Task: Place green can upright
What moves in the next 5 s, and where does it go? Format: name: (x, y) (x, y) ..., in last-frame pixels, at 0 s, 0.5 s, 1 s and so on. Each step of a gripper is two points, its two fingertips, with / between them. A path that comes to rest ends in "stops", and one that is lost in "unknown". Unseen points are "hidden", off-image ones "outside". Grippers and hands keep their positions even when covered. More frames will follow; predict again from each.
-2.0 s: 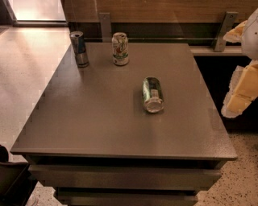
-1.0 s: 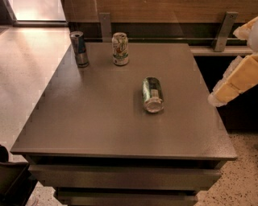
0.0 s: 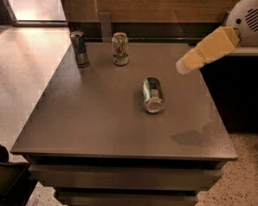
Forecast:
gripper with yellow fingers: (180, 68)/(229, 37) (161, 63)/(216, 49) (144, 61)/(204, 60) (135, 67)/(196, 70) (132, 70)/(193, 74) (128, 74)/(190, 74) (125, 79)/(188, 74) (125, 81)/(188, 73) (126, 80)/(187, 74) (128, 80)/(188, 78) (128, 82)/(187, 82)

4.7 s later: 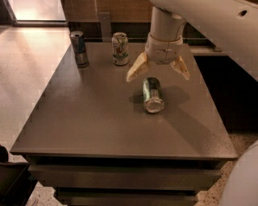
green can: (153, 95) (153, 95) (153, 95) (153, 95) (150, 95) (148, 95) (147, 95) (146, 95) (153, 91) (162, 83) (167, 72)
gripper with yellow fingers: (128, 80)/(188, 79) (127, 83)/(187, 83) (127, 85)/(186, 87) (123, 88)/(182, 89) (128, 92)/(170, 92) (134, 96)/(160, 95) (134, 96)/(159, 95) (134, 96)/(158, 95) (142, 91)/(166, 90) (151, 83)/(174, 82) (157, 72)/(176, 70)

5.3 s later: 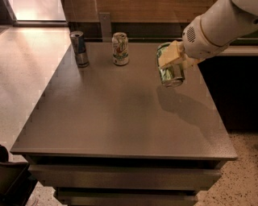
green can: (170, 65) (168, 58) (165, 52) (158, 51) (153, 51) (151, 51) (150, 50) (151, 51) (153, 55) (154, 59) (154, 64)
gripper with yellow fingers: (160, 65)/(177, 62) (159, 59)/(174, 55) (157, 54)/(170, 49) (150, 54)/(162, 47) (146, 56)/(156, 47) (145, 56)/(155, 46) (144, 56)/(154, 45) (145, 59)/(154, 46) (149, 63)/(156, 48) (150, 68)/(157, 53) (150, 72)/(157, 58)

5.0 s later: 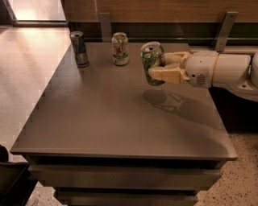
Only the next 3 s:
green can: (154, 64) (153, 70) (150, 76) (150, 80) (150, 84) stops
gripper with yellow fingers: (150, 72)/(157, 58) (149, 79)/(156, 65) (146, 84)/(154, 71) (146, 88)/(154, 75) (145, 92)/(154, 80) stops

